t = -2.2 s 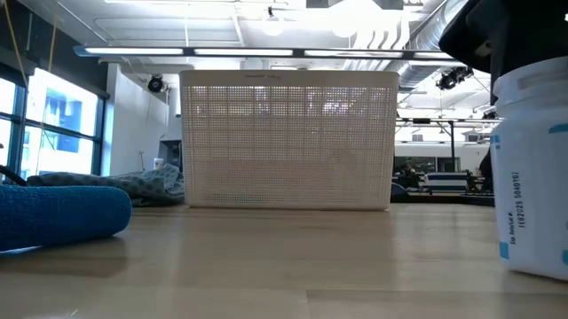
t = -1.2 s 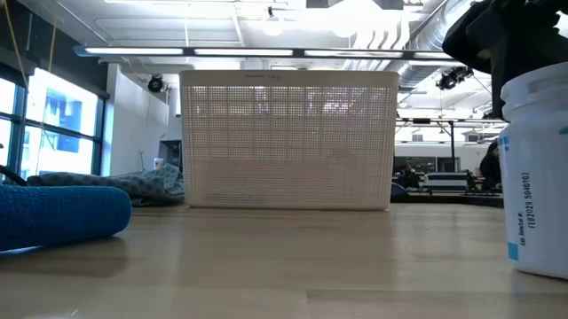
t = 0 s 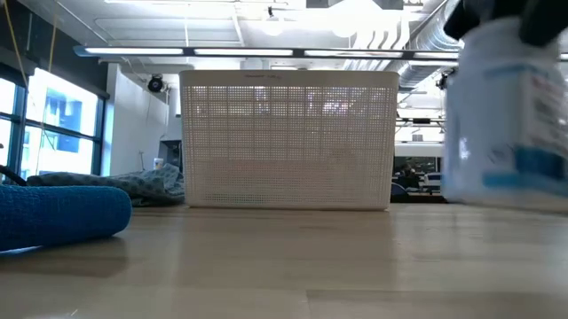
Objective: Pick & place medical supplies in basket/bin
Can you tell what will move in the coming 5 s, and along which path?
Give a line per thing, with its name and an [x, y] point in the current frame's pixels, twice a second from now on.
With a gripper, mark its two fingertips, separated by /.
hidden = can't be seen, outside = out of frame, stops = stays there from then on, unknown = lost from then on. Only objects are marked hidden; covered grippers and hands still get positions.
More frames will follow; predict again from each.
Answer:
white medicine bottle with blue label: [513, 113] [394, 14] hidden hidden [319, 13] [315, 34] [318, 71] [330, 97] hidden hidden hidden
robot's right gripper: [523, 45]/[480, 80] outside outside outside outside [322, 15]/[330, 25] [313, 54]/[321, 59] [328, 101]/[336, 103] [330, 131]/[338, 132] [335, 140]/[342, 140] [331, 149]/[338, 149]

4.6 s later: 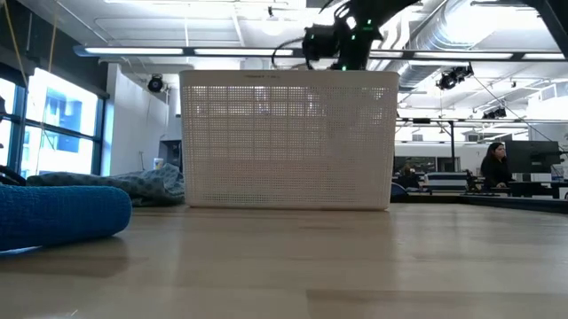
robot's right gripper: [329, 140]/[337, 141] [332, 149]/[339, 148] [333, 160]/[341, 159] [334, 167]/[342, 166] [335, 171]/[344, 169] [335, 162]/[345, 160] [332, 131]/[343, 131] [337, 41]/[349, 53] outside outside outside

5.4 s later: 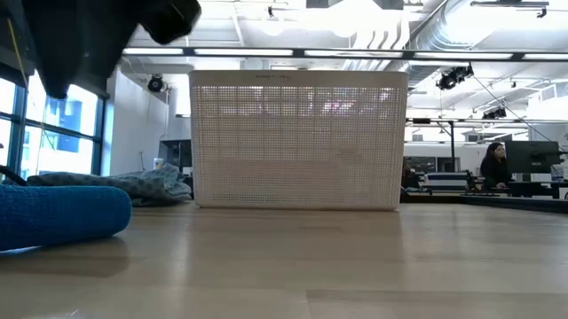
blue bandage roll: [55, 217] [50, 208] [45, 199] [40, 190] [152, 99] [264, 8] [269, 41] [274, 63] [275, 89] [268, 114] [265, 128]
robot's left gripper: [47, 98]/[98, 78] [34, 184]/[95, 179] [8, 222]/[55, 226] [5, 210]/[28, 208] [217, 41]/[226, 26] [273, 10]/[278, 2] [279, 37]/[281, 33] [281, 62]/[283, 59] [284, 83]/[286, 80] [279, 110]/[280, 107] [272, 127]/[272, 122]
robot's right gripper: outside outside outside outside outside outside outside outside/[390, 17] outside/[388, 22] outside/[383, 23] outside/[382, 23]

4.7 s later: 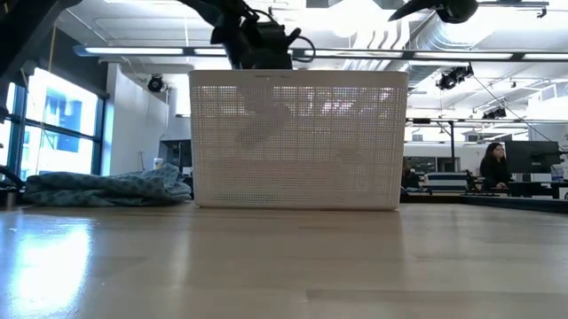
blue bandage roll: [264, 127] [265, 129] [275, 161] [282, 186] stops
robot's left gripper: [275, 122]/[275, 118] [275, 128]/[276, 123] [269, 133]/[273, 120] [271, 99]/[277, 88] [246, 56]/[255, 46] [241, 0]/outside [122, 5]/outside outside outside outside outside
robot's right gripper: outside/[382, 23] outside/[383, 22] outside/[383, 20] outside/[386, 14] outside/[392, 2] outside outside outside outside outside outside

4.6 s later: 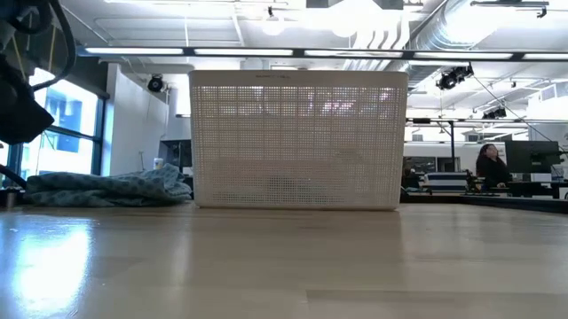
white gauze roll: hidden hidden hidden [166, 16] [242, 6] [269, 13] [270, 32] [275, 54] [270, 77] [262, 101] [254, 124]
robot's left gripper: outside outside outside/[22, 148] [227, 16]/outside outside outside [266, 11]/[274, 3] [277, 52]/[284, 47] [281, 93]/[285, 92] [270, 106]/[273, 101] [260, 115]/[264, 107]
robot's right gripper: outside outside outside outside outside outside outside outside/[362, 3] outside/[352, 8] outside/[353, 3] outside

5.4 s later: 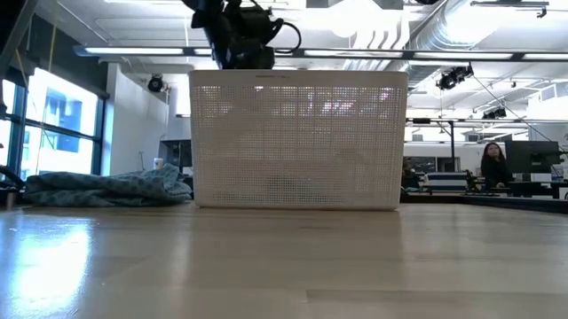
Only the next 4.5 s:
white gauze roll: [252, 128] [250, 144] [248, 149] hidden hidden hidden hidden hidden hidden hidden
robot's left gripper: [252, 117]/[256, 109] [250, 132]/[255, 123] [249, 136]/[253, 127] [250, 136]/[253, 127] [246, 132]/[256, 116] [253, 75]/[265, 58] [239, 24]/[251, 7] outside outside outside

